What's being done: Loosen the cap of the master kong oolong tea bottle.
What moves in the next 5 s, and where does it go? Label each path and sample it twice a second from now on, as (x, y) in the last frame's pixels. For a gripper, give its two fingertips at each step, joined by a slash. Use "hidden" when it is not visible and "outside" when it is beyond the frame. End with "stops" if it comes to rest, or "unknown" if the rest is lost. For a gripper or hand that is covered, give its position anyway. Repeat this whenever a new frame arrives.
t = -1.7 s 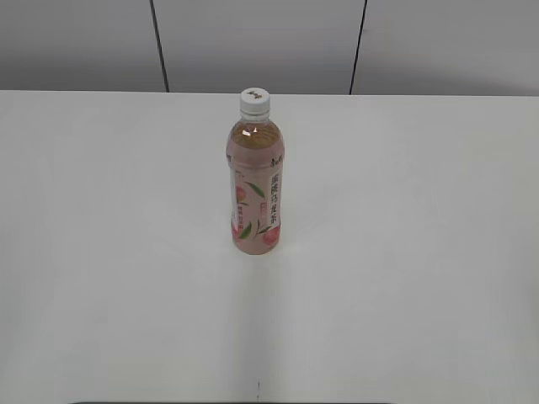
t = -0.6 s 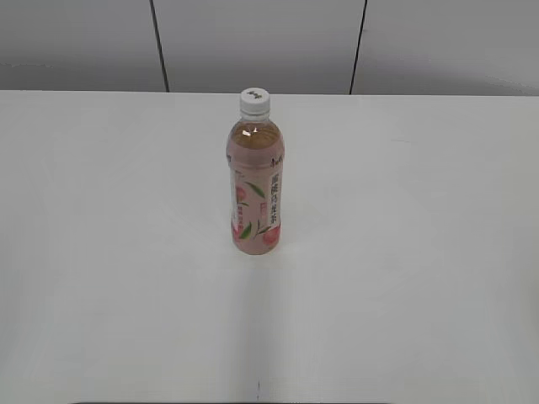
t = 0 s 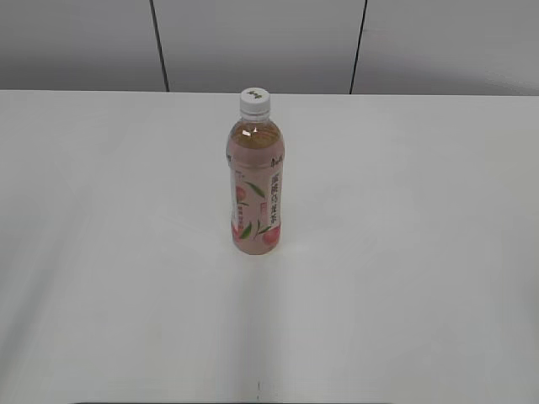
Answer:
robot's left gripper: outside outside outside/(25, 194) outside/(13, 184) (2, 86)/(43, 105) (122, 135)/(158, 164) (167, 157)/(201, 184) (191, 178)/(220, 206) (215, 177)/(245, 205) (237, 164)/(266, 189) (251, 151)/(279, 175)

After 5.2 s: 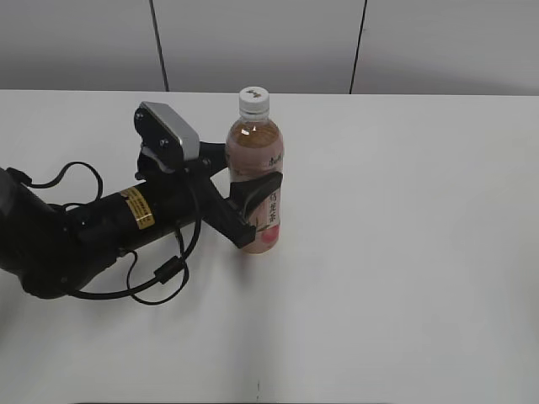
white bottle cap: (253, 99) (258, 103) (265, 108) (266, 109) (271, 104) (273, 109) (275, 113) stops
robot's left gripper: (254, 154)/(276, 173) (258, 157)/(280, 178) (264, 161)/(284, 183) (263, 160)/(284, 182) (260, 153)/(279, 178) (254, 155)/(272, 182) stops
robot's right gripper: outside outside (509, 115)/(536, 112) (358, 54)/(388, 54) (316, 69)/(346, 72) (281, 91)/(311, 96) (271, 98)/(302, 104) (258, 108)/(296, 117) (258, 112)/(291, 120) (264, 114)/(287, 119) (268, 119)/(285, 116)

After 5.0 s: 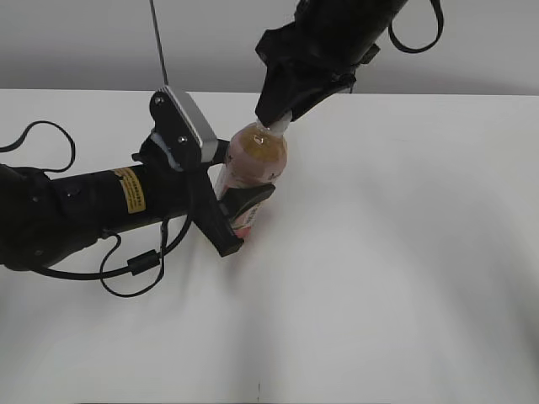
pink oolong tea bottle: (250, 173) (245, 166) (246, 167) (246, 169) (247, 170) (247, 171) (251, 175) (253, 176) (255, 161) (255, 153) (257, 175)
white bottle cap: (275, 115) (266, 108) (266, 109) (268, 112) (270, 114) (272, 116) (283, 101) (294, 86) (328, 74) (391, 146) (388, 230)
robot's left gripper: (252, 154)/(271, 181) (249, 151)/(268, 177) (248, 151)/(267, 177) (249, 152)/(268, 178) (250, 154)/(269, 180) (251, 155)/(269, 182) (254, 153)/(272, 180) (255, 158)/(272, 186) (261, 132)/(281, 157) (256, 126)/(277, 144) (259, 153)/(279, 171)
robot's right gripper: (268, 119)/(285, 116) (271, 115)/(271, 97) (277, 118)/(262, 97) (276, 123)/(251, 109) (284, 118)/(260, 110) (288, 113)/(264, 111) (293, 104)/(270, 102) (306, 93)/(280, 85) (335, 78)/(328, 56) (389, 161)/(402, 150) (382, 240)/(396, 231)

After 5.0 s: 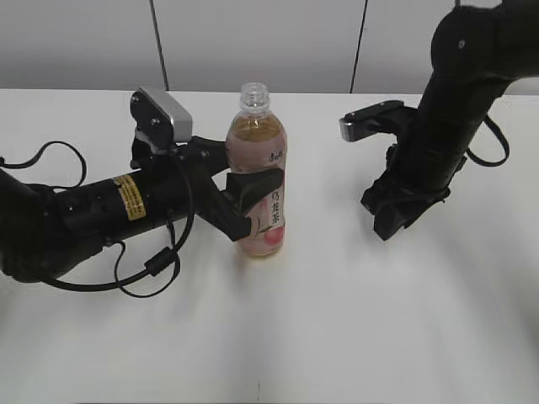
pink oolong tea bottle: (257, 175) (259, 176) (261, 183) (262, 187) (259, 187) (254, 187) stops
white bottle cap: (388, 228) (381, 255) stops
robot's left gripper: (259, 152)/(279, 170) (261, 154)/(281, 172) (264, 165)/(283, 183) (264, 166)/(284, 185) (263, 159)/(289, 185) (203, 184)/(231, 204) (154, 119)/(189, 143) (40, 76)/(82, 78) (95, 97)/(130, 104) (93, 102)/(128, 110) (129, 149)/(158, 165)
robot's right gripper: (383, 235)/(397, 226) (375, 259)/(389, 251) (373, 256)/(387, 249) (367, 260)/(391, 247) (364, 263)/(393, 249) (367, 242)/(398, 228) (373, 203)/(408, 190) (383, 206)/(419, 197) (400, 194)/(441, 187) stops

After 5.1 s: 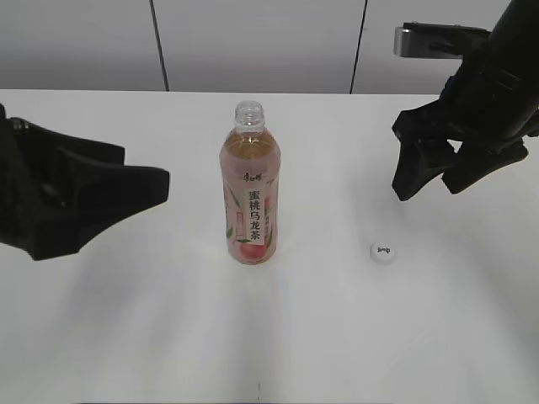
robot's left gripper: (128, 168)/(157, 185) (76, 124)/(104, 133) (18, 99)/(55, 107) outside stops
robot's right gripper: (401, 195)/(442, 188) (401, 195)/(442, 188) (399, 195)/(440, 188) (399, 195)/(440, 188) (399, 195)/(440, 189) (399, 195)/(440, 189) (449, 193)/(494, 181) outside outside stops

